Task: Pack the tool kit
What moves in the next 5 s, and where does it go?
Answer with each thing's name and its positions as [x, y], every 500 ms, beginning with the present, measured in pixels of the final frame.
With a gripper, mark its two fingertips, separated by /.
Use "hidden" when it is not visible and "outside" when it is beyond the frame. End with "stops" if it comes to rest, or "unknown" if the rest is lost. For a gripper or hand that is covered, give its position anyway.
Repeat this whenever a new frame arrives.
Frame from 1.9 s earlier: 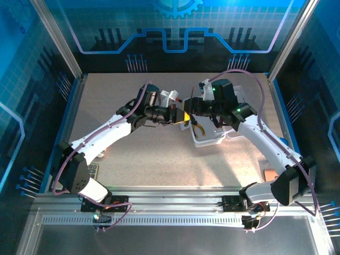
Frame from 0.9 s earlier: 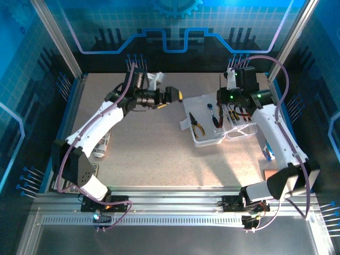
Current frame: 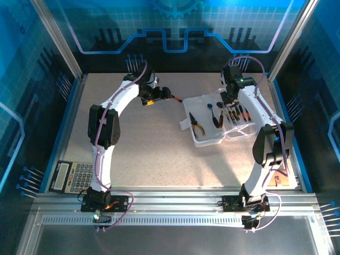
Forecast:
robot's left gripper: [154, 103]/[169, 99] [153, 103]/[168, 99] [154, 104]/[168, 99] [155, 104]/[169, 99] [155, 104]/[169, 100] [155, 104]/[169, 100] [155, 104]/[169, 100] [154, 105]/[168, 101] [153, 104]/[168, 99] [160, 98]/[175, 93] [172, 88]/[184, 82]
robot's right gripper: [233, 100]/[233, 100] [233, 105]/[233, 105] [230, 105]/[231, 105] [230, 104]/[231, 104] [231, 106]/[232, 106] [233, 105]/[234, 105] [231, 106]/[231, 105] [229, 105]/[233, 104] [224, 104]/[239, 100] [217, 110]/[235, 105] [216, 113]/[235, 109]

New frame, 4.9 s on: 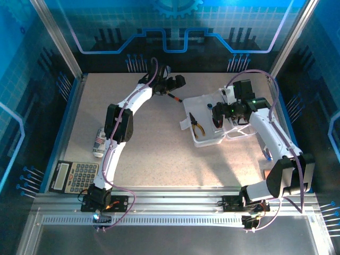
small orange and black screwdriver: [174, 97] [173, 98] [168, 102] [163, 105] [162, 106] [160, 106] [157, 107] [160, 108] [171, 108] [184, 108] [198, 109]
robot's left gripper: [170, 89]/[183, 84] [175, 91]/[186, 85] [156, 106]/[171, 101] [149, 99]/[165, 97] [151, 107]/[166, 107] [152, 109]/[163, 109] [156, 110]/[156, 110] [155, 118]/[155, 118] [180, 113]/[181, 113] [196, 112]/[196, 112] [198, 113]/[198, 113]
robot's right gripper: [217, 113]/[235, 108] [216, 114]/[235, 109] [217, 114]/[236, 109] [215, 116]/[234, 111] [215, 117]/[233, 112] [215, 117]/[233, 113] [216, 116]/[235, 112] [212, 119]/[231, 116] [200, 108]/[210, 110] [195, 104]/[202, 106] [197, 102]/[197, 103]

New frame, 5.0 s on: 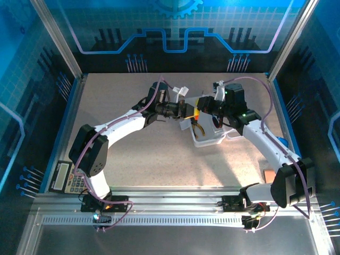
black and yellow screwdriver: hidden [233, 109] [233, 109] [233, 109] [233, 109] [233, 109] hidden hidden hidden hidden [219, 113]
small orange and black screwdriver: [198, 109] [226, 101] [242, 110] [243, 111] [244, 112] [245, 113] [245, 112] [245, 111] [241, 112] [234, 115] [227, 119]
clear plastic toolbox: [218, 117] [218, 117] [218, 117] [218, 117] [218, 117] [218, 117] [218, 117] [218, 117] [216, 117] [210, 117] [205, 118]
robot's left gripper: [198, 113]/[198, 113] [181, 107]/[191, 104] [156, 113]/[172, 111] [142, 119]/[160, 119] [142, 118]/[160, 119] [144, 119]/[161, 119] [146, 120]/[163, 120] [146, 120]/[163, 120] stops
robot's right gripper: [197, 102]/[197, 103] [225, 95]/[226, 95] [245, 101]/[246, 101] [248, 102]/[249, 102] [244, 105]/[246, 105] [240, 103]/[252, 102] [221, 117]/[232, 116] [216, 119]/[225, 118] [207, 125]/[216, 123] [203, 128]/[212, 126] [184, 125]/[192, 123]

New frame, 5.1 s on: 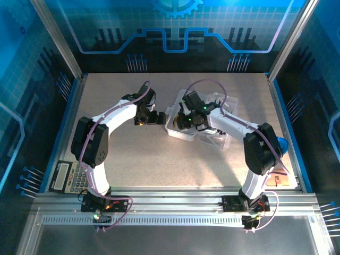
black and yellow screwdriver: [217, 114] [215, 115] [215, 115] [215, 115] [215, 115] [216, 115] [216, 115] [215, 114] [212, 113] [202, 110] [191, 110]
small orange and black screwdriver: [224, 121] [222, 123] [222, 124] [222, 124] [222, 124] [223, 124] [223, 124] [223, 123] [220, 121] [211, 117] [200, 114]
clear plastic toolbox: [202, 118] [200, 118] [200, 118] [200, 118] [200, 118] [201, 118] [201, 118] [201, 118] [202, 118] [200, 115] [192, 115]
robot's left gripper: [145, 123]/[162, 123] [145, 123]/[162, 123] [151, 124]/[168, 124] [161, 129]/[177, 130] [163, 128]/[179, 129] [165, 129]/[180, 129] [163, 128]/[179, 128] [160, 123]/[175, 122] [153, 123]/[168, 120] [153, 128]/[168, 124] [153, 129]/[168, 125]
robot's right gripper: [180, 125]/[188, 123] [177, 126]/[188, 123] [210, 136]/[224, 137] [227, 160]/[236, 164] [224, 149]/[230, 154] [223, 147]/[228, 151] [225, 146]/[228, 149] [227, 145]/[227, 145] [234, 138]/[234, 138] [230, 127]/[230, 127] [206, 120]/[207, 120]

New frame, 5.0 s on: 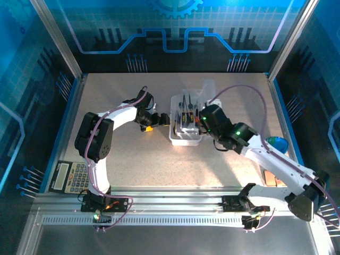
black and yellow screwdriver: [191, 110] hidden [188, 117] [188, 117] [187, 118] [186, 129] stops
small orange and black screwdriver: [200, 114] [196, 119] [194, 121] [194, 121] [193, 121] [192, 130] stops
clear plastic toolbox: [192, 115] [188, 117] [186, 118] [186, 118] [186, 118] [183, 129] stops
robot's left gripper: [153, 129]/[168, 125] [152, 131]/[167, 127] [146, 131]/[160, 127] [141, 134]/[155, 128] [141, 132]/[156, 127] [143, 137]/[156, 131] [148, 136]/[157, 126] [157, 136]/[165, 128] [161, 135]/[167, 125] stops
robot's right gripper: [206, 120]/[206, 120] [187, 118]/[191, 117] [188, 106]/[206, 106] [184, 111]/[200, 110] [183, 113]/[198, 110] [180, 124]/[195, 118] stops

